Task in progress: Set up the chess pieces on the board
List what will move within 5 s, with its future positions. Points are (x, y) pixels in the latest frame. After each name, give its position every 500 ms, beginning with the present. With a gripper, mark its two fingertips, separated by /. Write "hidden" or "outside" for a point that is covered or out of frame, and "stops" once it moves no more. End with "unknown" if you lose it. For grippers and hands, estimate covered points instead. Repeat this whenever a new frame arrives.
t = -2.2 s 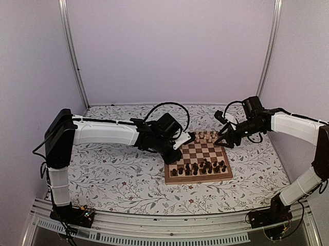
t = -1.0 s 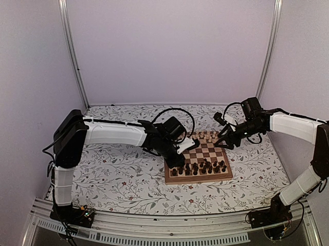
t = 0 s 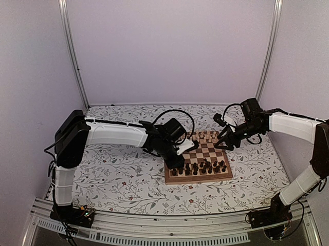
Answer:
dark chess pawn: (208, 164) (208, 164) (208, 164) (208, 164) (208, 163) (208, 161) (207, 157) (205, 149) (202, 148) (193, 152) (174, 162)
robot's left gripper: (180, 163)/(183, 167) (185, 149)/(188, 155) (189, 139)/(193, 144) (182, 135)/(186, 139) (179, 132)/(184, 136) (176, 130)/(181, 132) (184, 134)/(189, 135) (184, 137)/(189, 137) (174, 139)/(179, 139) (149, 124)/(155, 124) (132, 114)/(138, 114)
robot's right gripper: (215, 147)/(218, 138) (214, 155)/(216, 149) (209, 160)/(211, 155) (209, 163)/(210, 158) (209, 163)/(209, 161) (209, 160)/(209, 159) (208, 157)/(208, 155) (205, 146)/(205, 144) (203, 146)/(203, 144) (193, 149)/(193, 148) (174, 163)/(174, 161)

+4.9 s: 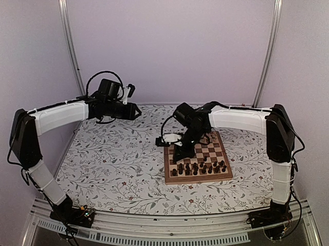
dark chess pawn: (205, 158) (205, 158) (205, 158) (205, 158) (205, 158) (205, 158) (205, 158) (205, 159) (209, 161) (209, 164) (209, 164)
robot's left gripper: (134, 113)/(140, 114) (130, 115)/(136, 115) (131, 115)/(136, 115) (132, 116)/(138, 116) (133, 116)/(139, 116) (134, 116)/(139, 116) (135, 118)/(140, 118) stops
robot's right gripper: (175, 161)/(175, 159) (173, 167)/(173, 165) (173, 167)/(173, 162) (188, 150)/(189, 143) (208, 155)/(210, 150) (206, 157)/(208, 152) (205, 160)/(206, 156) (206, 158)/(206, 156) (209, 161)/(210, 159) (209, 164)/(209, 162) (209, 165)/(209, 161)

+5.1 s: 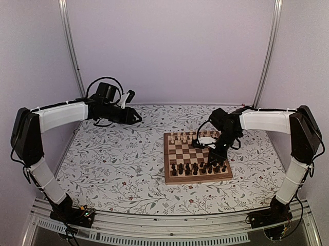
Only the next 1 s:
robot's left gripper: (136, 120)/(141, 120) (136, 113)/(143, 115) (123, 83)/(142, 90)
robot's right gripper: (209, 165)/(209, 161) (223, 128)/(227, 120) (243, 98)/(259, 89)

